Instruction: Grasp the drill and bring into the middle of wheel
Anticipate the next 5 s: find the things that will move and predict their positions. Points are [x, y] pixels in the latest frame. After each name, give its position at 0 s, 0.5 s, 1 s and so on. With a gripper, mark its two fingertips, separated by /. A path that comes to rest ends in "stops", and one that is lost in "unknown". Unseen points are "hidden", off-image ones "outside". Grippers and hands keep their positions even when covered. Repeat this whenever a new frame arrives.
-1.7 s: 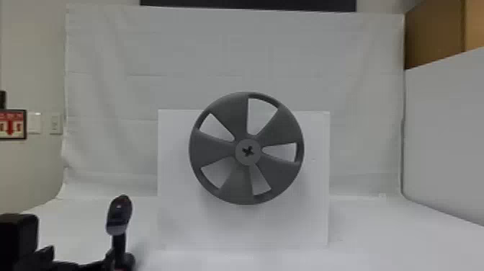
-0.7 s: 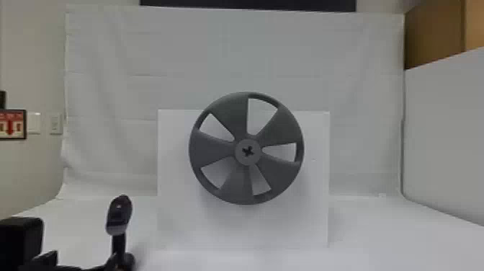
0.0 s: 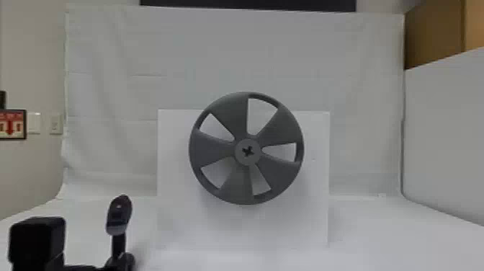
robot's left gripper: [68, 257]/[124, 257] [95, 252]/[144, 252] [97, 247]/[145, 246] [102, 246]/[147, 244] [105, 244]/[150, 242] [104, 241]/[148, 239] [104, 242]/[145, 239] [112, 244]/[138, 242] [117, 244]/[130, 243] [114, 244]/[126, 243] [112, 243]/[124, 242]

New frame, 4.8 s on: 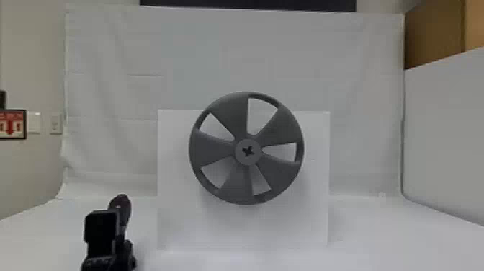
dark blue cordless drill: [119, 231] [118, 219] [118, 207] [125, 199] [164, 203] [198, 200] [218, 200] [233, 199] [231, 199] stops
robot's left gripper: [115, 244]/[126, 243] [105, 239]/[117, 238] [105, 215]/[118, 215] [118, 209]/[131, 210] [163, 212]/[175, 214] [198, 207]/[211, 210] [224, 209]/[236, 213] [228, 205]/[240, 209] [228, 204]/[239, 208] stops

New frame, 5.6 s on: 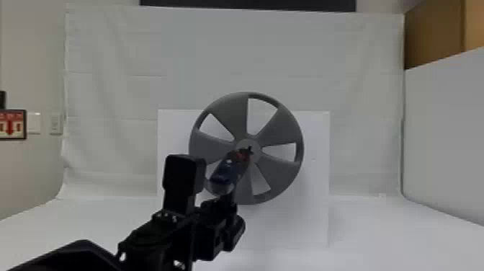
dark blue cordless drill: [229, 198] [229, 198] [229, 197] [229, 195] [206, 198] [180, 209] [164, 223] [160, 231] [160, 235] stops
robot's left gripper: [224, 204]/[235, 207] [224, 204]/[235, 207] [223, 203]/[234, 206] [226, 202]/[238, 205] [210, 203]/[221, 205] [169, 212]/[181, 214] [163, 233]/[174, 234] [159, 240]/[170, 240] [160, 247]/[171, 247] [160, 249]/[171, 250] [158, 251]/[169, 251]

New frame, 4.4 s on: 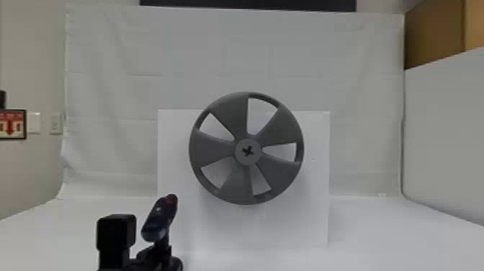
robot's left gripper: [160, 249]/[171, 249] [159, 250]/[169, 251] [143, 254]/[175, 254] [132, 258]/[180, 258] [137, 247]/[178, 256] [107, 246]/[144, 258] [70, 246]/[109, 255] [53, 239]/[102, 242] [59, 234]/[108, 238] stops

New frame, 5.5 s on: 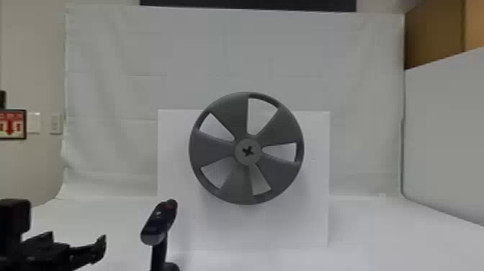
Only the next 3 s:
robot's left gripper: [58, 235]/[107, 239] [57, 236]/[107, 240] [58, 236]/[107, 240] [58, 236]/[107, 240] [57, 236]/[106, 240] [55, 236]/[105, 240] [26, 232]/[80, 232]

